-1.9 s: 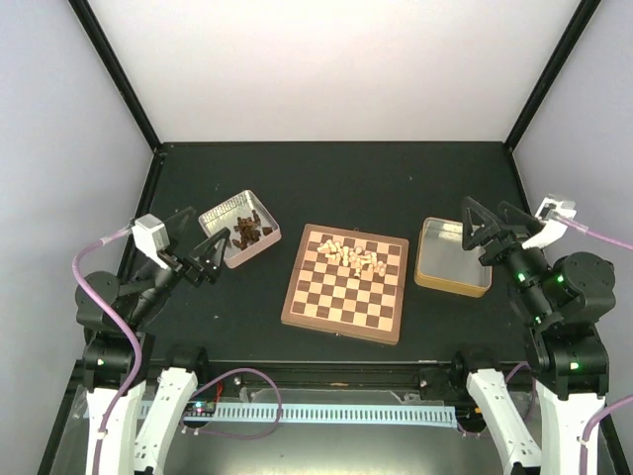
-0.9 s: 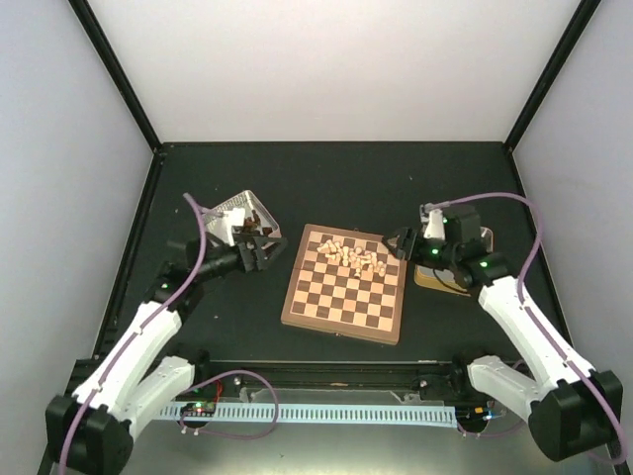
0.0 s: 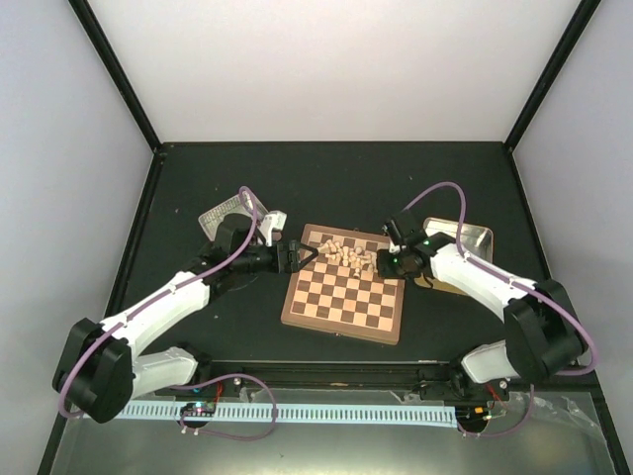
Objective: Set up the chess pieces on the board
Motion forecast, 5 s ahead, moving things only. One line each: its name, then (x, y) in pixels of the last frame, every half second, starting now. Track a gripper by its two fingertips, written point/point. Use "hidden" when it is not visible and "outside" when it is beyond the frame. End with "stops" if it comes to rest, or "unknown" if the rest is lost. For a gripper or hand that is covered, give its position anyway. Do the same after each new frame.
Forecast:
robot's right gripper: (379, 269)/(388, 269) (382, 270)/(385, 270) (395, 264)/(398, 264) (392, 259)/(394, 259) (393, 258)/(396, 258) (390, 258)/(403, 258) (379, 247)/(394, 247) (376, 260)/(386, 259) (378, 262)/(383, 262) (390, 234)/(395, 234) (394, 245)/(398, 245)

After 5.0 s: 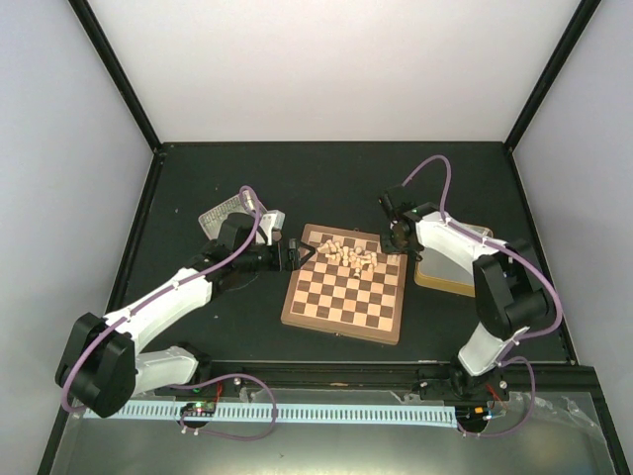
robot's right gripper: (394, 246)/(398, 246) (391, 248)/(402, 247) (380, 241)/(393, 241) (364, 260)/(374, 258) (367, 267)/(371, 266) (369, 256)/(372, 255) (383, 256)/(386, 255) (382, 254)/(386, 254) (377, 254)/(389, 254) (376, 260)/(383, 260) (371, 265)/(379, 264)

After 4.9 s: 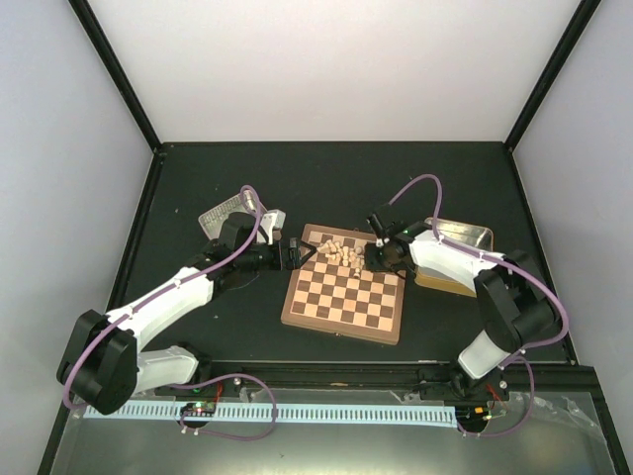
white chess knight: (365, 261) hidden hidden (364, 269) (364, 270) (364, 270) (346, 269) (331, 267) (329, 267) (329, 263) (328, 256)
robot's left gripper: (290, 250)/(315, 250) (290, 251)/(315, 251) (291, 252)/(315, 251) (292, 253)/(316, 252) (292, 253)/(316, 252) (292, 253)/(316, 252) (303, 250)/(323, 251) (324, 261)/(332, 257) (330, 262)/(332, 261) (328, 258)/(330, 254) (328, 251)/(329, 247)
robot's right gripper: (371, 264)/(379, 264) (370, 263)/(376, 263) (374, 266)/(378, 265) (376, 277)/(379, 277) (376, 284)/(387, 281) (376, 280)/(381, 278) (352, 274)/(356, 272) (327, 271)/(329, 268) (327, 272)/(332, 266) (335, 262)/(342, 256) (333, 255)/(337, 253)

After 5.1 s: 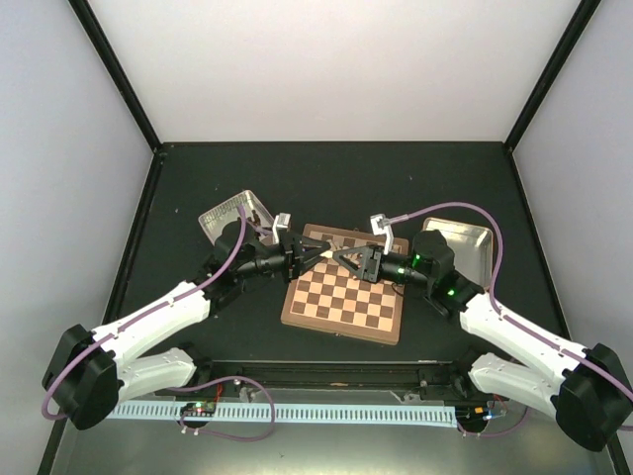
white chess knight: (327, 254) (326, 253) (356, 235) hidden hidden (384, 247) (384, 247) (384, 247) hidden hidden hidden
robot's left gripper: (328, 251)/(329, 246) (325, 255)/(328, 244) (276, 246)/(299, 235) (266, 234)/(297, 239) (263, 230)/(296, 238) (263, 229)/(296, 238) (263, 229)/(296, 238) (263, 230)/(296, 238) (270, 230)/(302, 240) (280, 227)/(310, 236) (281, 228)/(311, 237)
robot's right gripper: (334, 255)/(337, 254) (332, 254)/(333, 254) (361, 235)/(363, 235) (383, 235)/(386, 235) (382, 241)/(384, 241) (384, 244)/(387, 244) (382, 245)/(388, 244) (380, 239)/(389, 238) (383, 260)/(393, 259) (375, 256)/(386, 254) (376, 259)/(387, 257)

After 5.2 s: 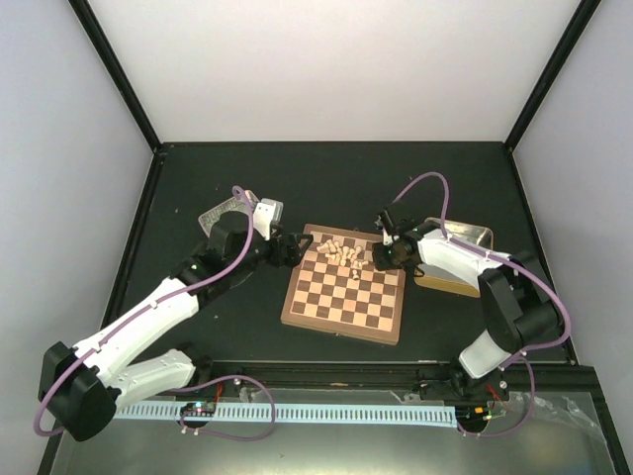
robot's left gripper: (282, 229)/(312, 238) (283, 230)/(313, 239) (284, 230)/(313, 239) (307, 231)/(327, 243) (333, 239)/(337, 241) (336, 248)/(337, 249) (337, 240)/(338, 241) (367, 243)/(370, 244) stops
robot's right gripper: (376, 262)/(387, 261) (377, 267)/(384, 266) (370, 269)/(375, 268) (347, 254)/(350, 251) (343, 259)/(343, 255) (340, 259)/(340, 255) (346, 255)/(356, 240) (422, 232)/(449, 238) (434, 241)/(460, 251) (430, 240)/(455, 251) (429, 239)/(455, 249)

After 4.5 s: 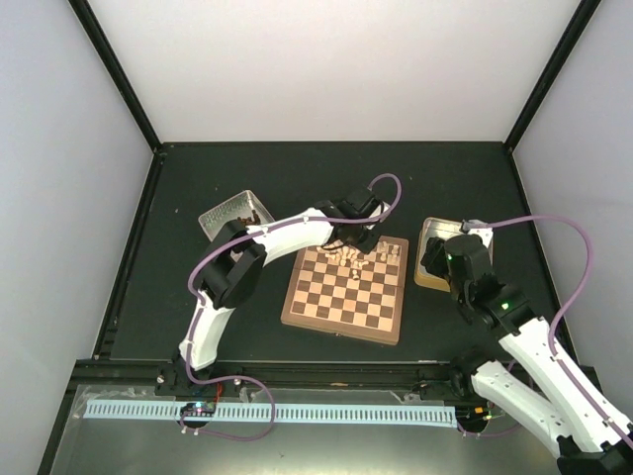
white chess pawn: (355, 274) (355, 274) (355, 274) (355, 274) (355, 274) hidden hidden hidden hidden (333, 246) (331, 251)
robot's left gripper: (369, 239)/(372, 241) (371, 240)/(374, 242) (364, 235)/(378, 243) (326, 211)/(344, 216) (284, 228)/(305, 230) (279, 226)/(299, 225) (282, 230)/(301, 228) (283, 230)/(302, 229) (295, 233)/(315, 233) (321, 247)/(327, 249) (331, 247)/(334, 247)
robot's right gripper: (430, 240)/(455, 250) (429, 239)/(455, 249) (428, 240)/(454, 250) (410, 246)/(435, 254) (362, 257)/(382, 258) (349, 275)/(361, 273) (349, 274)/(359, 271) (355, 278)/(360, 277) (351, 267)/(355, 264) (334, 251)/(337, 247) (330, 257)/(333, 253)

